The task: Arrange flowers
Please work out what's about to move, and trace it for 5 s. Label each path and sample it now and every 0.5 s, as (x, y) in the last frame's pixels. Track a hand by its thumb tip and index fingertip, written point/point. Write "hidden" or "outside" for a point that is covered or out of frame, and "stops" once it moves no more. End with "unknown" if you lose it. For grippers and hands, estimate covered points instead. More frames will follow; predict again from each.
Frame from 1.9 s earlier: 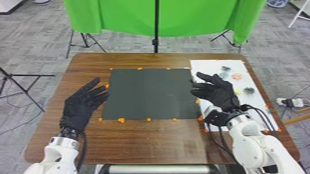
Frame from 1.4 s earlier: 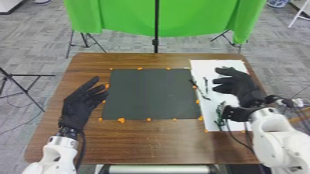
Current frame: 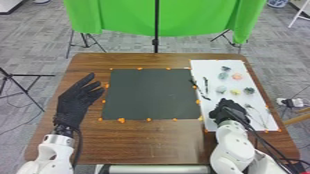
left hand: (97, 92)/(93, 74) (96, 92)/(92, 74) (97, 86)/(94, 67) (98, 80)/(96, 60) (100, 74)/(98, 53) (102, 58)/(100, 34) (102, 55)/(99, 31) (97, 64)/(93, 42) (88, 76)/(83, 57) (81, 87)/(75, 67) (80, 89)/(74, 71)
right hand: (210, 115)/(219, 106) (213, 114)/(218, 106) (183, 104)/(188, 95) (154, 95)/(159, 85) (124, 86)/(129, 74) (123, 93)/(125, 85) (121, 101)/(123, 93) (119, 96)/(125, 87) (140, 85)/(151, 76) (204, 81)/(217, 77) (250, 94)/(264, 91)

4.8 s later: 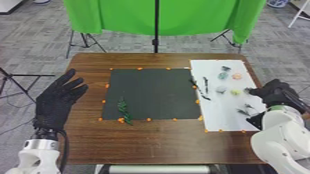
branched sprig with yellow-green buds: (255, 116) (255, 112) (255, 109) (248, 101) (178, 94) (151, 106) (146, 106) stops
left hand: (80, 89)/(74, 71) (80, 89)/(74, 71) (80, 89)/(74, 71) (79, 89)/(73, 70) (79, 87)/(73, 69) (81, 85)/(75, 66) (83, 83)/(77, 64) (86, 81)/(80, 62) (87, 82)/(81, 64) (80, 89)/(74, 70) (81, 90)/(75, 72)
right hand: (249, 91)/(264, 88) (252, 98)/(264, 95) (254, 105)/(263, 101) (249, 105)/(256, 100) (176, 96)/(180, 88) (151, 105)/(154, 96) (146, 106)/(149, 98) (142, 109)/(144, 101) (139, 107)/(144, 98) (164, 82)/(173, 73) (192, 83)/(202, 77)

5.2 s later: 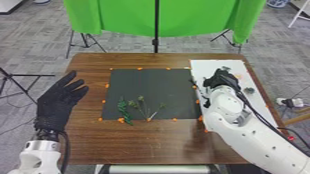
thin dark forked sprig: (201, 89) (201, 89) (201, 89) (202, 88) (206, 84) (194, 83) (178, 100) (172, 106) stops
left hand: (81, 91)/(75, 73) (82, 90)/(77, 72) (83, 90)/(78, 72) (84, 92)/(78, 74) (83, 95)/(78, 77) (84, 93)/(78, 75) (88, 89)/(83, 71) (92, 88)/(86, 70) stops
right hand: (204, 84)/(214, 78) (198, 88)/(207, 83) (193, 85)/(201, 81) (193, 83)/(200, 80) (199, 83)/(206, 77) (188, 83)/(195, 77) (174, 99)/(179, 92) (168, 105)/(174, 98) (168, 104)/(174, 97) (177, 97)/(185, 90) (192, 84)/(205, 77)

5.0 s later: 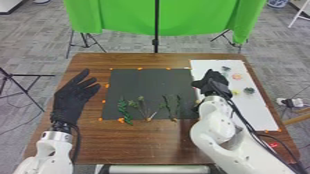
pale blue flower: hidden hidden hidden hidden (138, 85) hidden hidden (112, 114) stops
left hand: (93, 88)/(88, 71) (92, 84)/(87, 65) (92, 81)/(88, 63) (93, 80)/(88, 62) (100, 68)/(95, 50) (107, 54)/(103, 32) (106, 47)/(102, 24) (99, 52)/(94, 29) (79, 70)/(71, 50) (79, 78)/(72, 59) (79, 82)/(72, 64)
right hand: (192, 84)/(205, 77) (203, 93)/(213, 87) (197, 92)/(204, 85) (178, 85)/(183, 77) (127, 89)/(130, 80) (107, 100)/(107, 89) (107, 102)/(106, 90) (107, 95)/(108, 81) (130, 90)/(135, 77) (198, 87)/(206, 78) (229, 88)/(237, 81)

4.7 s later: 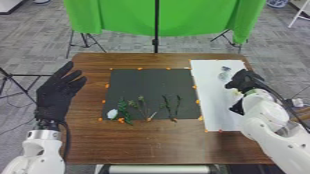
yellow flower: (235, 92) hidden hidden (132, 79) hidden hidden hidden (124, 97) stops
left hand: (78, 82)/(72, 63) (80, 82)/(73, 64) (80, 82)/(73, 64) (84, 75)/(78, 56) (90, 68)/(84, 48) (95, 62)/(89, 42) (89, 68)/(84, 49) (80, 79)/(74, 60) (79, 82)/(72, 63) (79, 83)/(71, 65) (79, 86)/(72, 68)
right hand: (226, 87)/(234, 79) (232, 89)/(238, 83) (219, 85)/(224, 79) (162, 82)/(165, 73) (127, 86)/(127, 76) (121, 95)/(119, 83) (127, 82)/(130, 70) (172, 70)/(180, 58) (230, 81)/(240, 72) (241, 96)/(248, 89) (230, 88)/(235, 81)

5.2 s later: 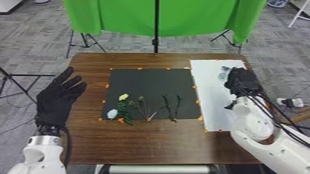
left hand: (79, 87)/(72, 69) (80, 86)/(73, 69) (84, 78)/(77, 59) (86, 78)/(80, 59) (85, 82)/(78, 64) (82, 88)/(75, 70) (80, 94)/(72, 77) (77, 100)/(68, 84) (78, 95)/(71, 78) (83, 90)/(76, 72) (86, 88)/(79, 71)
right hand: (226, 85)/(230, 78) (145, 87)/(144, 77) (127, 100)/(126, 89) (128, 102)/(127, 93) (128, 99)/(128, 87) (138, 95)/(139, 84) (150, 91)/(152, 80) (163, 87)/(165, 77) (126, 101)/(127, 89) (124, 106)/(122, 96) (125, 106)/(122, 97)

